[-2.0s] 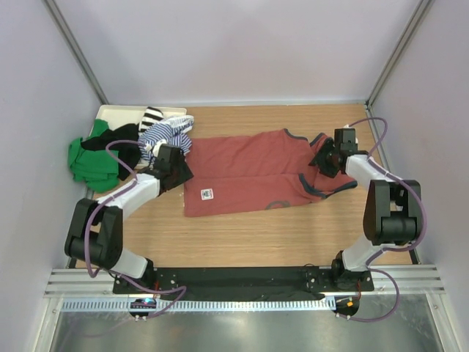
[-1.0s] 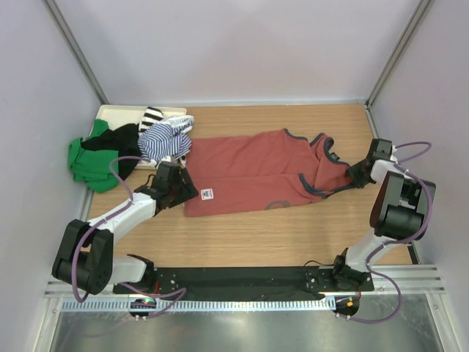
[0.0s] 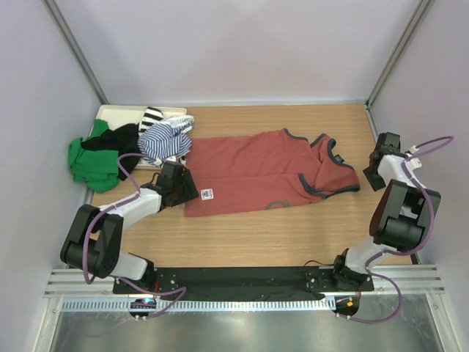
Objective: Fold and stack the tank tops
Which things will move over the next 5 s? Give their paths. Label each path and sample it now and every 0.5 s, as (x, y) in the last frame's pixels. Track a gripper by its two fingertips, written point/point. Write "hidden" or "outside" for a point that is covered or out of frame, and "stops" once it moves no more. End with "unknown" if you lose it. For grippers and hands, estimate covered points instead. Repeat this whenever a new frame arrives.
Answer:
robot's left gripper: (184, 199)/(197, 194) (189, 198)/(189, 198) (183, 197)/(184, 197) (183, 197)/(183, 197) (183, 197)/(183, 197) (184, 197)/(184, 197) (183, 196)/(183, 196) (183, 196)/(183, 196) (181, 199)/(184, 198) (168, 196)/(185, 187) (174, 153)/(194, 142)
robot's right gripper: (371, 181)/(375, 189) (355, 188)/(361, 197) (352, 184)/(360, 197) (356, 190)/(356, 190) (372, 189)/(373, 189) (375, 195)/(375, 195) (382, 188)/(382, 188) (381, 197)/(381, 197) (388, 186)/(393, 197) (326, 135)/(336, 143) (287, 120)/(299, 124)

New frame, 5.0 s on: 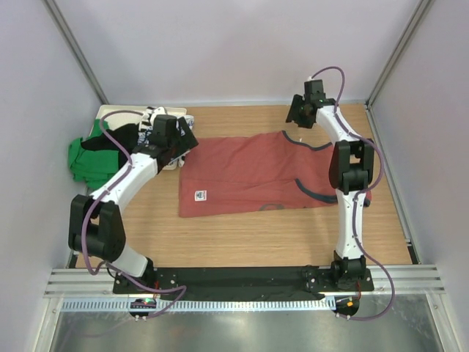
robot's left gripper: (174, 151)/(195, 140) (177, 140)/(198, 130) (182, 138)/(201, 131) (187, 134)/(205, 129) (201, 125)/(212, 122) (195, 132)/(206, 130) (197, 131)/(197, 131) (197, 129)/(197, 129) (194, 118)/(194, 118) (194, 128)/(194, 128) (191, 137)/(192, 137)
robot's right gripper: (286, 122)/(298, 125) (280, 131)/(287, 133) (284, 131)/(284, 131) (293, 136)/(293, 136) (300, 136)/(300, 136) (300, 136)/(300, 136) (300, 136)/(300, 136) (300, 136)/(300, 136) (301, 129)/(301, 129) (302, 131)/(302, 131) (303, 139)/(303, 139)

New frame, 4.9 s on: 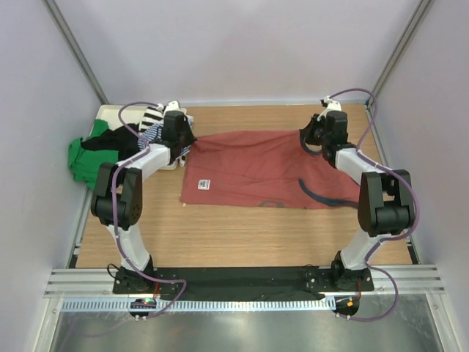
red tank top with dark trim: (273, 170) (271, 177) (271, 179) (271, 180) (271, 180) (271, 180) (272, 181) (272, 183) (272, 184) (273, 186) (276, 188)
robot's left gripper: (192, 136)/(192, 135) (192, 145)/(193, 145) (189, 162)/(189, 162) (188, 169)/(188, 169) (186, 178)/(194, 175) (171, 171)/(193, 161) (174, 172)/(194, 163) (185, 172)/(198, 168) (192, 180)/(192, 180) (185, 189)/(185, 189) (181, 195)/(181, 195)
robot's right gripper: (302, 132)/(302, 132) (305, 148)/(305, 148) (303, 170)/(303, 170) (305, 179)/(305, 179) (306, 183)/(313, 186) (305, 167)/(315, 171) (301, 181)/(302, 181) (303, 189)/(305, 189) (304, 191)/(305, 191) (313, 178)/(325, 184) (337, 142)/(346, 151)

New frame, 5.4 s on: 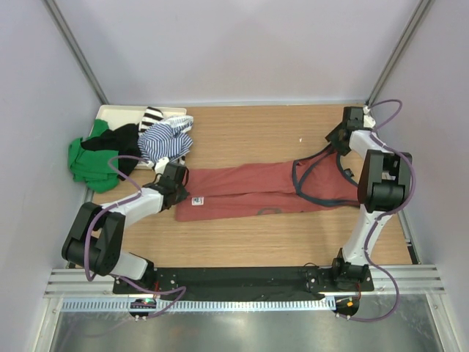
red tank top with dark trim: (276, 188) (275, 188) (273, 189) (273, 190) (273, 190) (273, 190) (271, 189) (268, 187) (265, 185) (260, 185) (255, 185)
robot's left gripper: (181, 195)/(181, 195) (180, 195)/(181, 195) (180, 195)/(180, 195) (180, 195)/(180, 195) (180, 195)/(180, 195) (180, 195)/(180, 195) (180, 197)/(180, 197) (180, 198)/(181, 197) (196, 211)/(196, 211) (239, 247)/(240, 247) (232, 258)/(256, 255)
robot's right gripper: (330, 142)/(338, 150) (333, 148)/(333, 148) (348, 154)/(348, 154) (350, 159)/(351, 163) (358, 149)/(365, 165) (351, 153)/(365, 172) (330, 196)/(339, 210) (330, 203)/(334, 209) (326, 171)/(327, 172) (293, 132)/(294, 133) (263, 129)/(264, 131)

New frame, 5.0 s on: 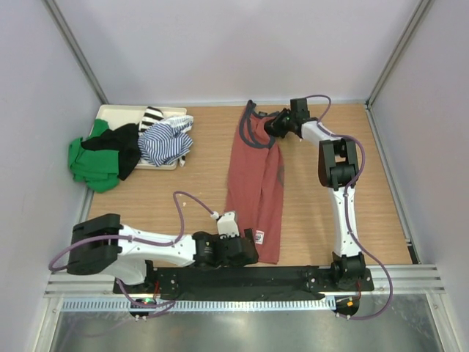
robot's left gripper: (235, 258)/(257, 255) (209, 238)/(232, 233) (201, 226)/(223, 220) (198, 223)/(221, 218) (198, 224)/(220, 218) (205, 223)/(225, 219) (210, 232)/(225, 228) (225, 231)/(232, 229) (233, 239)/(234, 238) (228, 242)/(236, 239) (230, 250)/(241, 248)
robot's right gripper: (263, 130)/(264, 131) (276, 123)/(277, 124) (274, 114)/(284, 121) (275, 115)/(276, 115) (281, 108)/(281, 109) (285, 106)/(295, 111) (280, 157)/(289, 161) (278, 165)/(285, 168) (277, 157)/(278, 158) (285, 187)/(296, 191) (285, 234)/(296, 236)

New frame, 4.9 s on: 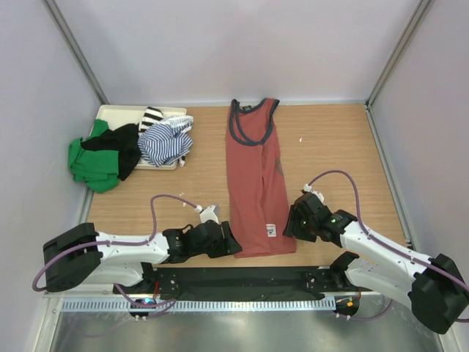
red tank top with dark trim: (258, 180) (257, 181) (257, 180) (256, 165) (256, 154) (256, 152) stops
robot's left gripper: (230, 250)/(241, 248) (231, 251)/(237, 250) (231, 251)/(231, 251) (228, 219)/(228, 219) (230, 174)/(230, 174) (228, 162)/(228, 162) (231, 153)/(231, 153) (220, 152)/(238, 147) (225, 182)/(242, 178) (230, 189)/(241, 187) (230, 195)/(237, 193)
robot's right gripper: (284, 233)/(297, 236) (287, 242)/(292, 244) (289, 240)/(289, 240) (288, 209)/(288, 209) (288, 166)/(288, 166) (282, 152)/(282, 152) (281, 147)/(281, 147) (277, 140)/(294, 147) (279, 173)/(293, 177) (280, 184)/(287, 187) (284, 188)/(286, 189)

